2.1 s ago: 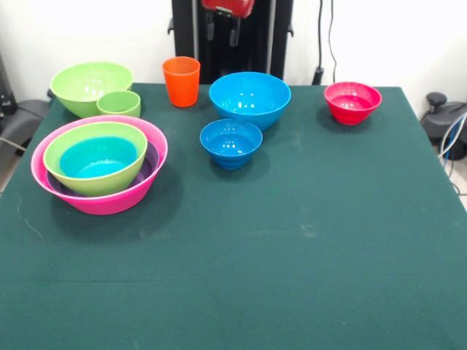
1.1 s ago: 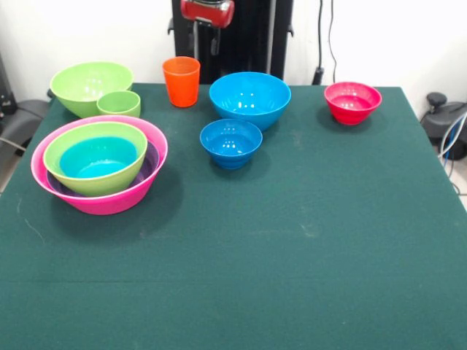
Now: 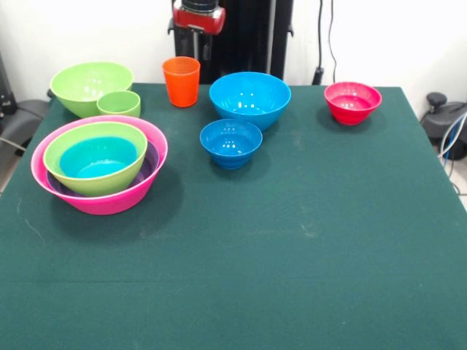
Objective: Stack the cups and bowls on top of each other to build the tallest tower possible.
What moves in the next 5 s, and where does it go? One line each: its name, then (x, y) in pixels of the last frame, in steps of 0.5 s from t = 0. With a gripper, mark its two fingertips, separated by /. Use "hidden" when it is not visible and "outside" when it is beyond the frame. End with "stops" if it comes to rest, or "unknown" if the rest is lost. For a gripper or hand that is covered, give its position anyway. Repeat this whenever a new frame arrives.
gripper: (205, 56)/(188, 51) (204, 57)/(187, 53) (206, 57)/(188, 53) (208, 63)/(191, 59) (208, 68)/(191, 64) (206, 72)/(189, 68) (207, 70)/(190, 65) (214, 58)/(197, 54) (220, 50)/(202, 46) (215, 45)/(198, 40) (210, 53)/(193, 47)

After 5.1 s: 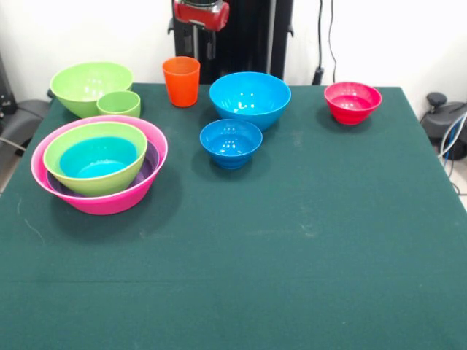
gripper: (209, 54)/(192, 49) (211, 59)/(194, 55) (215, 59)/(198, 55) (220, 59)/(202, 56) (217, 64)/(199, 61) (207, 62)/(189, 58) (198, 52)/(180, 46) (202, 55)/(184, 50) (216, 62)/(197, 58) (225, 65)/(206, 62) (234, 69)/(215, 67)

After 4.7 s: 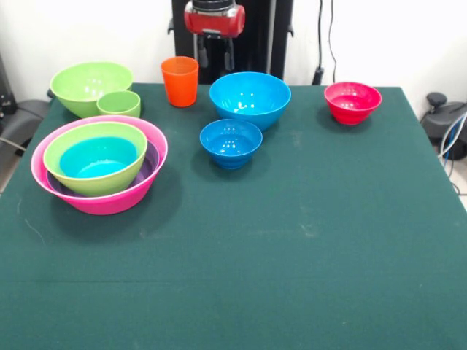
orange cup: (180, 81) (180, 81) (180, 81) (180, 81) (180, 81) (180, 81) (179, 81) (176, 81) (173, 81) (170, 81) (168, 81)
gripper: (227, 65)/(208, 63) (236, 70)/(216, 68) (223, 67)/(204, 64) (207, 61)/(189, 56) (214, 63)/(195, 58) (222, 64)/(203, 61) (221, 65)/(202, 61) (217, 64)/(197, 61) (214, 64)/(195, 61) (211, 65)/(193, 61) (207, 64)/(188, 61)

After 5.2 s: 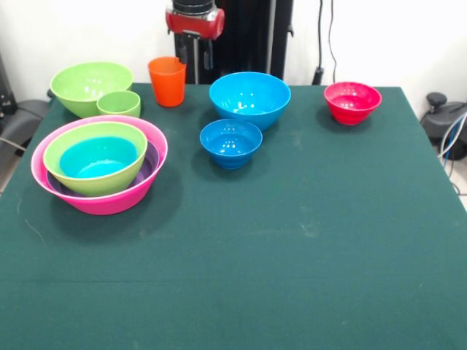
gripper: (206, 64)/(188, 60) (209, 65)/(190, 61) (212, 66)/(194, 62) (207, 65)/(188, 61) (199, 62)/(179, 58) (206, 65)/(186, 62) (212, 70)/(192, 68) (214, 74)/(195, 72) (211, 77)/(192, 76) (197, 76)/(196, 76) (196, 74)/(194, 73)

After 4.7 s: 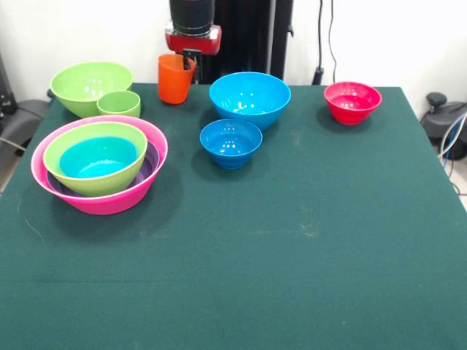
orange cup: (176, 79) (173, 79) (169, 78) (164, 74) (167, 66) (177, 51) (190, 36) (199, 28) (207, 35) (200, 52) (180, 68)
gripper: (196, 75)/(194, 75) (195, 73)/(194, 73) (188, 70)/(188, 70) (182, 66)/(182, 66) (188, 57)/(188, 57) (200, 41)/(200, 41) (212, 28)/(212, 28) (220, 21)/(220, 21) (230, 26)/(230, 26) (232, 42)/(232, 42) (209, 60)/(209, 60)

